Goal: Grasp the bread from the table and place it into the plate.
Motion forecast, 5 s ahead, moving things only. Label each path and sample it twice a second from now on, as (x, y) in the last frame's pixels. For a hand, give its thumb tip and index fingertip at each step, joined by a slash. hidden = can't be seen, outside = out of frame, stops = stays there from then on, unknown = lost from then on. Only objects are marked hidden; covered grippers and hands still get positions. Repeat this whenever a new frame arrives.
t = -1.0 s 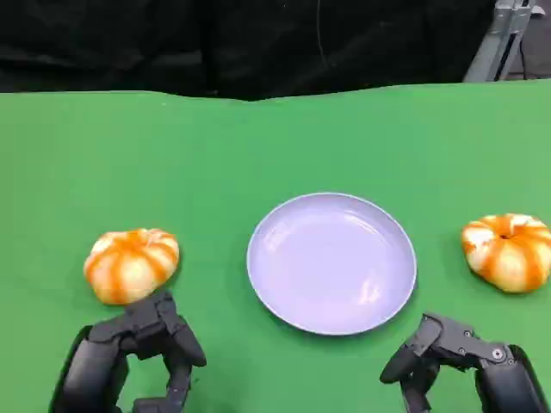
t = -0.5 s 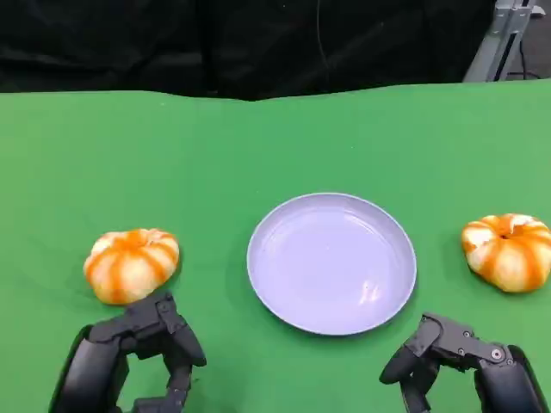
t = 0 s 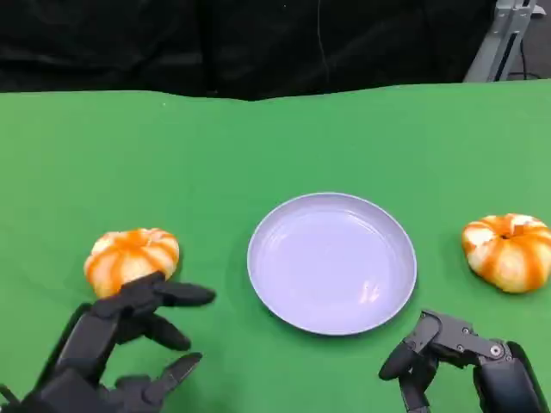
orange-striped bread roll: (132, 266) (132, 266) (132, 266) (132, 266) (152, 238) (194, 211) (283, 212) (337, 240) (335, 272) stops
left robot hand: (200, 355)/(214, 296) (148, 315)/(169, 213) (143, 291)/(150, 208) (138, 281)/(142, 234) (150, 270)/(155, 229) (187, 249)/(194, 202) (271, 252)/(283, 203) (325, 270)/(344, 220) (326, 282)/(355, 216) (296, 273)/(318, 193) (266, 264)/(282, 169)
right robot hand: (405, 379)/(381, 376) (404, 375)/(378, 373) (403, 376)/(377, 373) (398, 376)/(374, 374) (396, 375)/(372, 374) (393, 373)/(368, 372) (390, 373)/(365, 372) (387, 380)/(362, 379) stops

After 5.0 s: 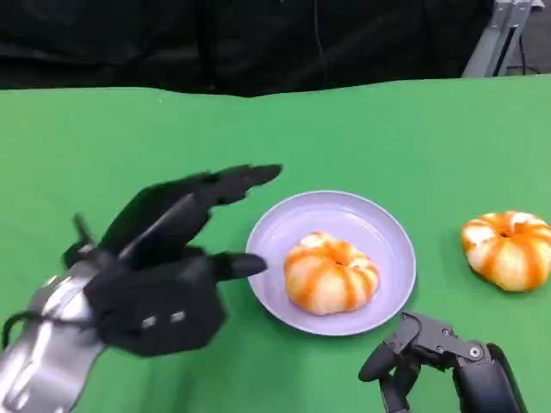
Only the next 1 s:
left robot hand: (266, 264)/(282, 169) (201, 305)/(231, 288) (168, 351)/(197, 354)
right robot hand: (386, 379)/(360, 377) (384, 379)/(359, 377) (396, 375)/(371, 374)

